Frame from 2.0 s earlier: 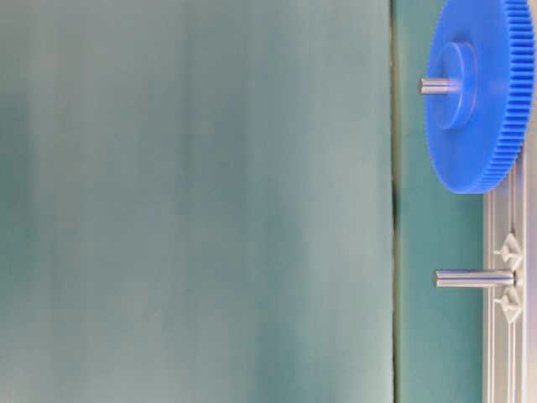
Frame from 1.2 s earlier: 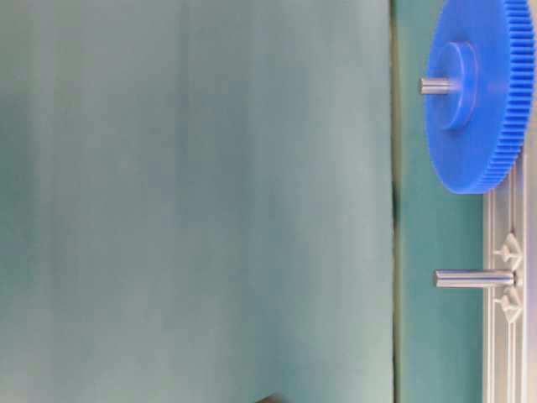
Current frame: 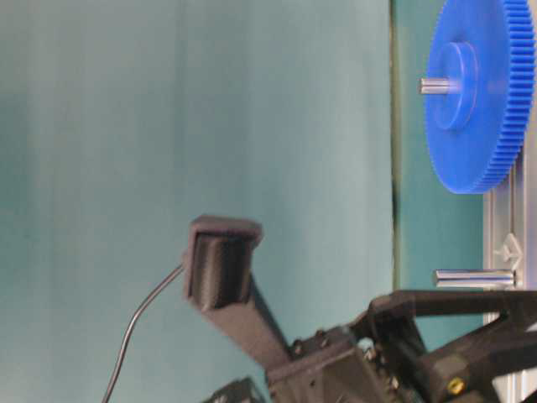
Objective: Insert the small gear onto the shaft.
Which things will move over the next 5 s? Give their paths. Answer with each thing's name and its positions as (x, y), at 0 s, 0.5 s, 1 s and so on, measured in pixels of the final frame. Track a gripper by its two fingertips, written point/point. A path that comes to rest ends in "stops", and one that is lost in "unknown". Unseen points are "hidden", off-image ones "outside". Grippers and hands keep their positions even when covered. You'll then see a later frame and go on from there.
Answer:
small blue gear: hidden hidden hidden hidden hidden hidden (461, 309) (399, 302) (421, 289) (433, 283) (434, 280)
black gripper: (535, 336)/(535, 302) (535, 345)/(535, 307) (535, 334)/(535, 300) (535, 321)/(535, 294) (535, 319)/(535, 294) (535, 313)/(535, 289) (477, 321)/(451, 296) (393, 307)/(368, 288) (419, 289)/(392, 273) (432, 282)/(404, 268) (435, 278)/(406, 264)

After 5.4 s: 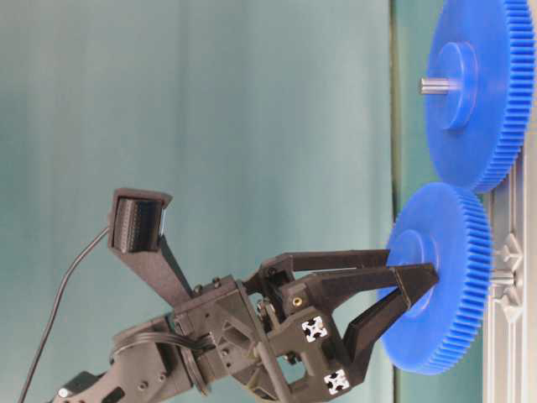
black gripper: (437, 275)/(408, 261) (437, 277)/(408, 263) (438, 279)/(408, 264) (438, 279)/(408, 265) (438, 277)/(408, 264) (437, 280)/(407, 267) (435, 288)/(406, 273) (414, 278)/(392, 267) (416, 276)/(396, 266) (420, 280)/(400, 269) (408, 282)/(390, 271)

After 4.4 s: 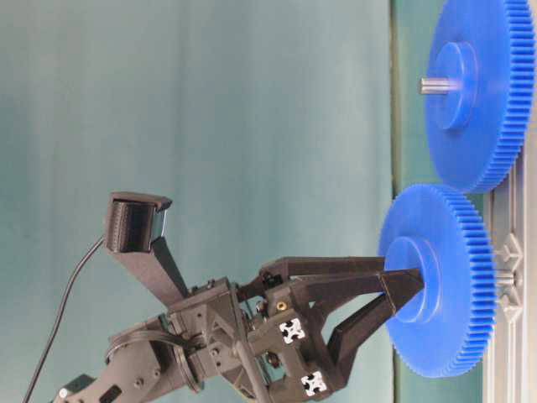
small blue gear: (437, 280) (435, 281) (433, 281) (431, 280) (431, 280) (456, 280) (493, 280) stops
black gripper: (423, 280)/(402, 269) (411, 282)/(392, 270) (400, 279)/(384, 269) (378, 280)/(360, 269) (355, 284)/(336, 270) (395, 277)/(375, 269) (396, 289)/(374, 280) (303, 326)/(285, 318) (249, 391)/(234, 389) outside outside

